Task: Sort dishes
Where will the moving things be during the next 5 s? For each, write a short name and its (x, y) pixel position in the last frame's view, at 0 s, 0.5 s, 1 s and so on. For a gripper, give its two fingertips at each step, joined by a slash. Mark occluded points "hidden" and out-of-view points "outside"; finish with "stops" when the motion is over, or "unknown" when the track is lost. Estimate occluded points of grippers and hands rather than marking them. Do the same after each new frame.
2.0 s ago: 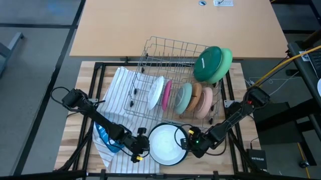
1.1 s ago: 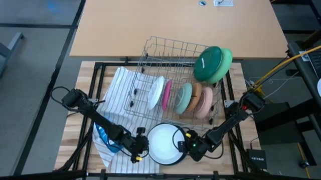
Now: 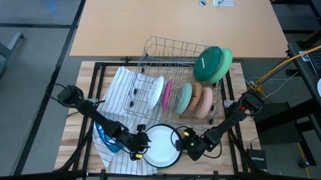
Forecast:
robot's left gripper: (151, 143)/(150, 147) (146, 135)/(146, 140) (143, 132)/(143, 137) (143, 131)/(143, 136) (141, 131)/(141, 139) (144, 134)/(145, 141) (145, 134)/(146, 141) (148, 136)/(149, 143) (148, 138)/(149, 141) stops
robot's right gripper: (176, 144)/(176, 144) (174, 146)/(174, 146) (174, 144)/(174, 144) (174, 145)/(174, 144) (174, 145)/(174, 145) (174, 145)/(174, 145) (173, 144)/(173, 143) (172, 140)/(172, 139) (170, 140)/(170, 140) (170, 145)/(171, 143) (175, 150)/(176, 148)

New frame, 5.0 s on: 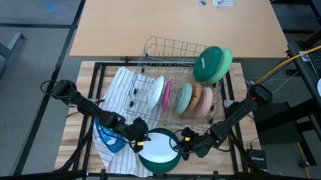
white plate: (159, 147) (156, 148) (155, 136) (153, 101) (154, 93) (154, 87) (149, 73) (149, 75) (149, 77) (149, 79) (149, 82)
robot's left gripper: (150, 138)/(150, 139) (149, 138)/(149, 140) (148, 127)/(148, 129) (137, 91)/(138, 93) (143, 88)/(144, 89) (142, 83)/(142, 84) (136, 72)/(137, 73) (136, 72)/(137, 73) (136, 72)/(137, 74) (138, 77)/(139, 78) (138, 81)/(139, 83)
robot's right gripper: (175, 150)/(176, 148) (183, 163)/(184, 161) (183, 160)/(183, 159) (197, 100)/(196, 101) (193, 92)/(192, 94) (180, 96)/(178, 98) (175, 106)/(174, 108) (171, 97)/(170, 99) (169, 100)/(169, 102) (169, 92)/(168, 95) (169, 88)/(168, 90)

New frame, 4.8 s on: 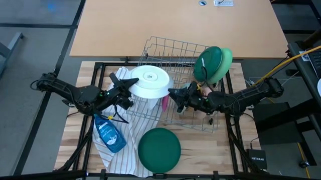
white plate: (149, 82) (148, 82) (147, 82) (149, 84) (150, 84) (153, 83) (154, 80) (157, 74) (172, 61) (187, 55) (190, 60)
robot's left gripper: (138, 80)/(139, 81) (139, 83)/(140, 84) (140, 83)/(140, 84) (142, 86)/(142, 88) (144, 87)/(144, 89) (143, 86)/(145, 91) (142, 87)/(145, 93) (140, 83)/(143, 89) (133, 79)/(137, 84) stops
robot's right gripper: (169, 88)/(168, 90) (168, 86)/(167, 88) (166, 85)/(165, 87) (169, 82)/(168, 84) (169, 81)/(169, 82) (169, 82)/(169, 82) (168, 78)/(168, 78) (169, 71)/(169, 71) (178, 56)/(178, 56) (194, 58)/(195, 58) (194, 55)/(194, 55)

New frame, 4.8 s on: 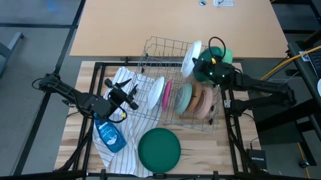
robot's left gripper: (132, 79)/(137, 84) (132, 79)/(137, 84) (132, 80)/(137, 85) (134, 81)/(138, 86) (134, 82)/(139, 87) (134, 82)/(139, 87) (134, 82)/(139, 87) (141, 90)/(145, 96) (145, 101)/(147, 108) (143, 110)/(144, 116) (143, 110)/(144, 116)
robot's right gripper: (194, 58)/(194, 58) (191, 54)/(191, 54) (188, 56)/(188, 57) (187, 59)/(188, 60) (189, 60)/(190, 61) (188, 60)/(193, 61) (195, 56)/(198, 56) (185, 75)/(184, 76) (181, 103)/(181, 103) (179, 142)/(181, 143) (185, 159)/(188, 160)

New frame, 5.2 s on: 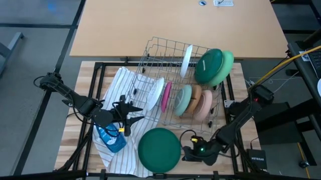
dark green plate: (160, 150) (160, 150) (160, 150) (160, 150) (157, 151) (150, 152) (144, 148) (139, 133) (140, 111) (150, 88) (159, 65)
robot's left gripper: (143, 110)/(144, 116) (143, 110)/(144, 116) (142, 110)/(144, 116) (142, 110)/(143, 116) (142, 110)/(143, 116) (142, 111)/(143, 117) (121, 89)/(120, 95) (109, 80)/(106, 85) (93, 65)/(89, 70) (89, 62)/(84, 65) (97, 69)/(91, 71)
robot's right gripper: (183, 160)/(186, 160) (180, 157)/(184, 158) (178, 155)/(182, 156) (176, 153)/(179, 154) (177, 154)/(177, 154) (167, 157)/(167, 157) (166, 150)/(166, 150) (160, 131)/(161, 131) (163, 108)/(163, 108) (168, 80)/(168, 80) (180, 51)/(180, 50)

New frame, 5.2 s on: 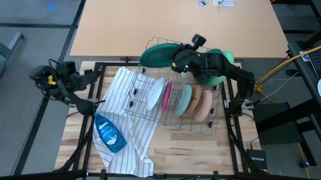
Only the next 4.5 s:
dark green plate: (163, 55) (163, 53) (163, 48) (159, 44) (157, 42) (154, 42) (151, 42) (148, 43) (146, 44) (145, 44)
robot's left gripper: (102, 73)/(97, 75) (122, 74)/(120, 73) (127, 65)/(126, 63) (135, 57)/(134, 54) (133, 50)/(131, 47) (135, 51)/(133, 47) (131, 45)/(129, 42) (129, 41)/(126, 38) (127, 39)/(125, 37) (126, 38)/(126, 37)
robot's right gripper: (181, 45)/(181, 44) (179, 39)/(179, 39) (179, 36)/(179, 35) (175, 30)/(175, 29) (174, 30)/(174, 29) (172, 29)/(172, 29) (171, 29)/(171, 29) (165, 32)/(165, 32) (162, 35)/(162, 35) (162, 36)/(162, 35)

